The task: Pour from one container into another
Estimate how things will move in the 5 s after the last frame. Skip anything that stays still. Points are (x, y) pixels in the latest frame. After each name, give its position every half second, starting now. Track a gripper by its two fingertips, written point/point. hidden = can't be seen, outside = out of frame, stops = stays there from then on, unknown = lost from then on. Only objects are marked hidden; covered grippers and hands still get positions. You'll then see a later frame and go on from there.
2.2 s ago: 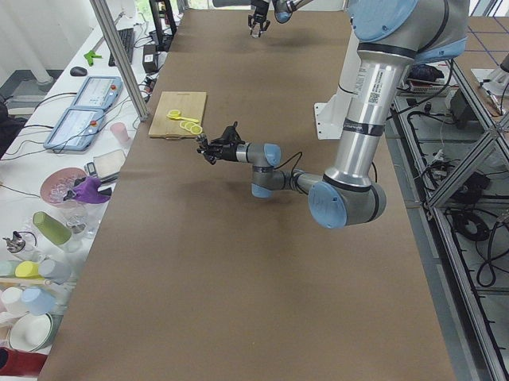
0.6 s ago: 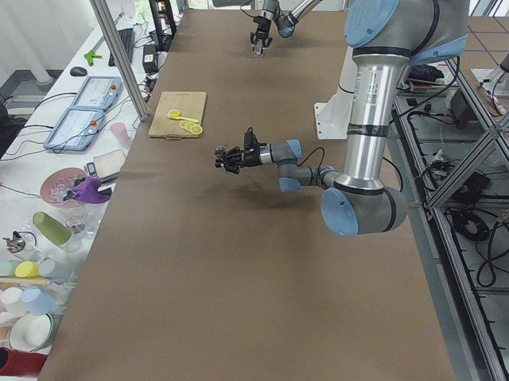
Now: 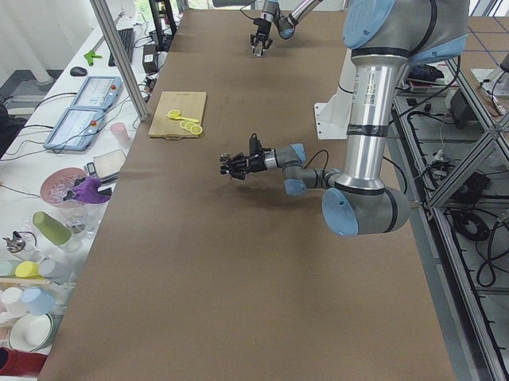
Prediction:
metal jigger: (226, 166) (226, 167) (226, 168) (225, 170) (226, 173) (227, 176) stops
robot's left gripper: (221, 172)/(221, 169) (222, 172)/(222, 169) (220, 174)/(220, 171) (219, 175)/(219, 172) (219, 182)/(218, 178) (218, 182)/(218, 178) (219, 182)/(217, 175) (222, 185)/(219, 169) (220, 178)/(218, 161) (222, 171)/(220, 154) (220, 160)/(222, 145)
robot's right gripper: (261, 56)/(255, 54) (262, 57)/(255, 55) (265, 56)/(253, 53) (268, 54)/(255, 51) (268, 46)/(256, 44) (268, 34)/(256, 31) (265, 30)/(255, 27) (258, 24)/(252, 21) (258, 17)/(256, 11) (263, 14)/(262, 6) (265, 10)/(265, 3)

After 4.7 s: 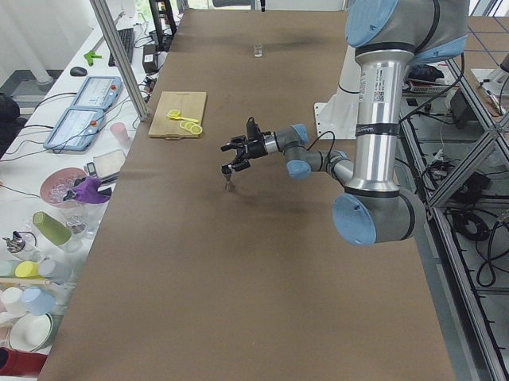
robot's left gripper: (222, 167)/(221, 151) (212, 148)/(218, 135) (195, 130)/(207, 120) (189, 144)/(204, 131) (186, 173)/(201, 156) (213, 221)/(222, 196) (243, 261)/(250, 233) (254, 275)/(259, 245) (255, 284)/(260, 254) stops

